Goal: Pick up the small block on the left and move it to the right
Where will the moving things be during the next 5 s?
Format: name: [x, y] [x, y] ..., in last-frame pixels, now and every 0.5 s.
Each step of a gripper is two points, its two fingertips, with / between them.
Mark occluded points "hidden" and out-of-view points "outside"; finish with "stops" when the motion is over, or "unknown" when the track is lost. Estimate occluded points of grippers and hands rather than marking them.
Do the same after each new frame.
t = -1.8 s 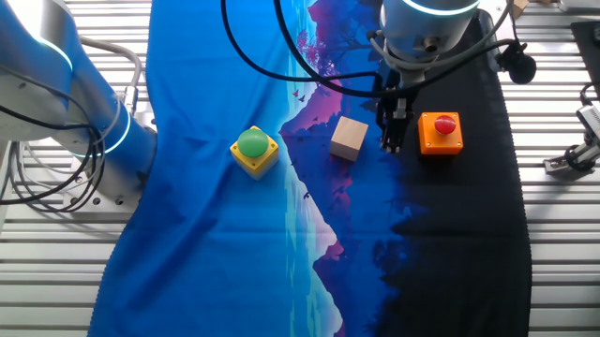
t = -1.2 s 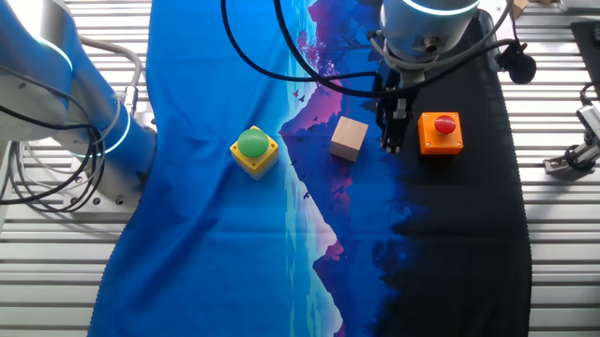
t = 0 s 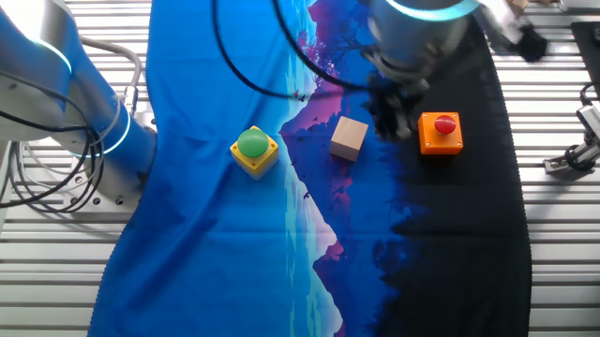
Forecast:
gripper: [376, 129]/[379, 137] [378, 122]/[379, 123] [375, 117]/[375, 134] [375, 110]/[366, 149] [375, 107]/[366, 151] [374, 107]/[369, 151] [367, 114]/[374, 148] [363, 119]/[376, 145] [351, 121]/[362, 147] [342, 104]/[347, 130] [342, 100]/[344, 132]

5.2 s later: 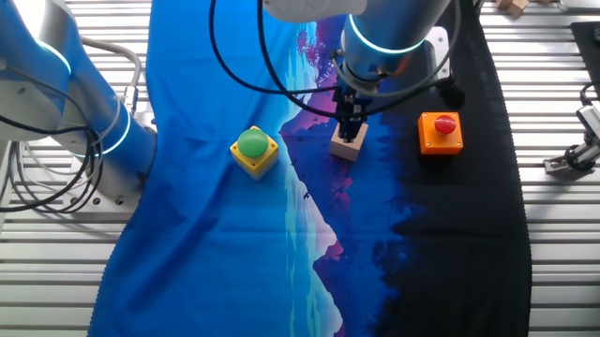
gripper: [339, 98]/[342, 135] [333, 100]/[345, 135] [322, 104]/[350, 131] [319, 115]/[357, 126] [329, 124]/[368, 126] [331, 129]/[370, 131] [333, 128]/[370, 137] [332, 122]/[365, 139] [330, 123]/[362, 141] [334, 125]/[358, 139] [335, 126]/[357, 141]

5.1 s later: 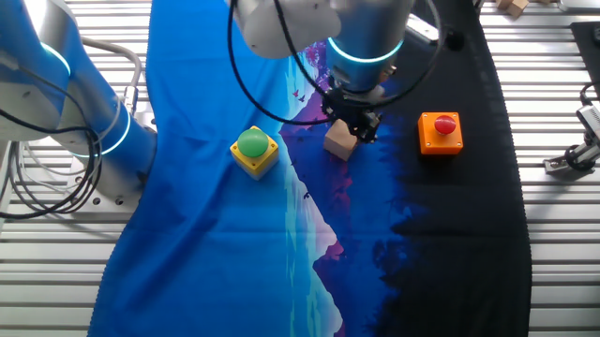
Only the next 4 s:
wooden block: [344, 138] [341, 136] [333, 128] [323, 102] [314, 81] [307, 68] [315, 74] [321, 80] [321, 80]
gripper: [335, 126]/[357, 141] [334, 122]/[356, 138] [321, 114]/[341, 133] [321, 86]/[337, 108] [312, 61]/[321, 84] [306, 52]/[311, 74] [304, 48]/[310, 75] [305, 39]/[314, 80] [302, 39]/[315, 79]

